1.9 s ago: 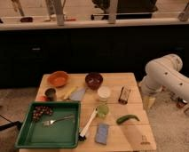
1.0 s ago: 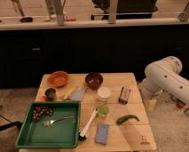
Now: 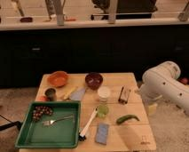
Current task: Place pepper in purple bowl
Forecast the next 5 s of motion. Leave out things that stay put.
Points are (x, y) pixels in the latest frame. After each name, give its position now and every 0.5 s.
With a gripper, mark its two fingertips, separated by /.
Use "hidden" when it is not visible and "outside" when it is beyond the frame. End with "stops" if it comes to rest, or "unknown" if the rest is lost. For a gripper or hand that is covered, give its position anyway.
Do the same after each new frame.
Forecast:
robot's right gripper: (150, 116)/(137, 95) (149, 119)/(135, 98) (146, 122)/(130, 102) (141, 124)/(123, 105) (137, 126)/(119, 108) (132, 128)/(115, 110) (136, 126)/(123, 106) (136, 128)/(127, 108) (134, 129)/(124, 109) (132, 130)/(122, 111) (131, 130)/(122, 111)

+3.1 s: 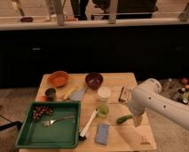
robot's right gripper: (136, 126)/(124, 106) (135, 129)/(126, 108) (133, 129)/(123, 110) (131, 130)/(122, 111) (131, 130)/(122, 111) (131, 129)/(122, 111) (131, 128)/(122, 110) (131, 128)/(121, 110) (130, 127)/(121, 109) stops

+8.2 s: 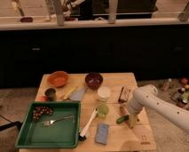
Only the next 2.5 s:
robot's right gripper: (131, 125)/(122, 108) (131, 125)/(122, 107) (131, 125)/(122, 107) (131, 125)/(122, 107) (128, 121)/(124, 112) (127, 116)/(126, 115)

